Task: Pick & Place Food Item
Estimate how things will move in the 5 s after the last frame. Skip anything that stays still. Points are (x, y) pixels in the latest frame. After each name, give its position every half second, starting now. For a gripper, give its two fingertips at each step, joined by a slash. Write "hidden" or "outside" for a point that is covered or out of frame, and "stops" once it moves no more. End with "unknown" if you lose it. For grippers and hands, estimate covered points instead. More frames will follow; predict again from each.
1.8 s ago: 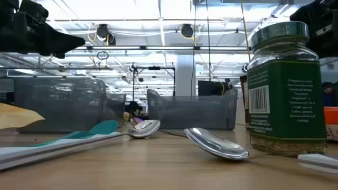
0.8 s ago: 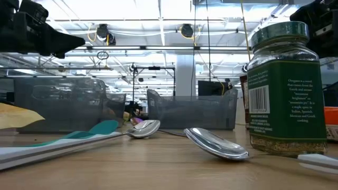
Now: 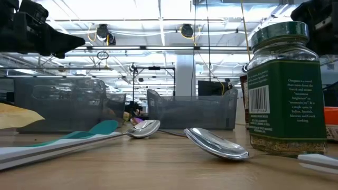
robot's left gripper: (86, 42)/(85, 41) (86, 42)/(85, 40) (86, 41)/(85, 39) (84, 23)/(83, 21) (81, 2)/outside outside outside outside (103, 2)/outside (100, 8)/outside (109, 12)/outside
robot's right gripper: (259, 44)/(259, 44) (250, 12)/(250, 12) (220, 7)/(220, 7) outside outside outside outside outside outside outside/(202, 5) outside

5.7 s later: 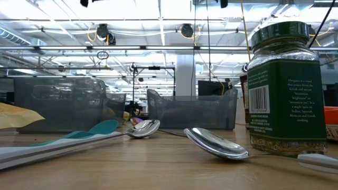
robot's left gripper: outside (128, 6)/outside (125, 1)/outside (126, 9)/outside (118, 19)/outside outside outside outside outside outside outside
robot's right gripper: outside outside/(180, 11) outside outside/(184, 13) outside/(200, 5) outside outside outside outside outside/(193, 6) outside/(192, 11)

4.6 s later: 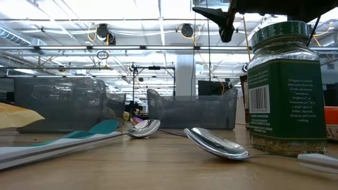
robot's left gripper: outside outside outside outside outside outside outside outside outside outside (123, 18)/outside
robot's right gripper: outside/(192, 7) outside/(191, 11) outside/(191, 12) outside/(192, 13) outside/(192, 13) outside/(192, 13) outside/(192, 13) outside/(192, 13) outside/(191, 13) outside/(193, 14) outside/(214, 19)

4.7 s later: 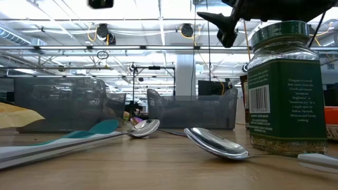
gray translucent bin: (192, 111) (192, 111) (192, 111) (192, 111) (192, 111) (192, 111) (192, 111) (194, 111) (199, 111) stops
robot's left gripper: outside (130, 35)/outside (158, 46)/(157, 20) (149, 66)/(148, 43) (141, 91)/(143, 68) (143, 110)/(148, 91) (148, 113)/(153, 96) (156, 109)/(160, 97) (148, 127)/(152, 116) (143, 129)/(146, 119) (147, 125)/(148, 123)
robot's right gripper: outside/(199, 14) outside/(218, 18) outside/(218, 21) outside/(225, 14) outside/(228, 16) outside/(228, 17) stops

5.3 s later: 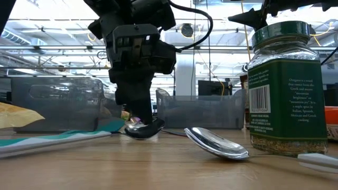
metal spoon with white and teal handle: (81, 137) (84, 130) (162, 29) (187, 17) (194, 21) (199, 22) (200, 20) (197, 21) (200, 22) (220, 30) (234, 39)
robot's left gripper: (149, 122)/(149, 122) (157, 110)/(157, 110) (182, 29)/(182, 29) (179, 7)/(179, 7) (186, 9)/(186, 9) (189, 8)/(189, 8) (190, 7)/(190, 7) outside outside outside outside
robot's right gripper: outside/(228, 19) outside/(228, 19) (229, 2)/(228, 21) (210, 4)/(210, 26) (195, 5)/(196, 27) (194, 10)/(194, 26) (194, 17)/(194, 18) (194, 15)/(194, 15) (195, 18)/(195, 18) (221, 28)/(221, 28) (235, 36)/(235, 36)

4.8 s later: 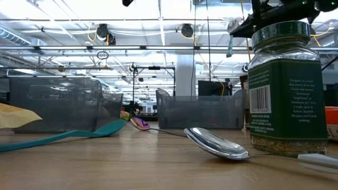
metal spoon with white and teal handle: (232, 37) (238, 40) (246, 71) hidden hidden hidden hidden hidden hidden hidden hidden
robot's left gripper: outside (156, 6)/outside (167, 2)/outside (168, 9)/outside (167, 13)/outside (167, 14)/outside (167, 15)/outside (167, 15)/outside (167, 15)/outside (166, 17)/(166, 1) (166, 17)/(166, 1)
robot's right gripper: (231, 35)/(231, 35) (237, 41)/(237, 41) (246, 72)/(246, 72) (250, 93)/(250, 93) (253, 101)/(253, 101) (257, 107)/(257, 107) (260, 115)/(260, 115) (262, 116)/(262, 116) (259, 114)/(265, 117) (256, 109)/(263, 114) (251, 97)/(256, 102)

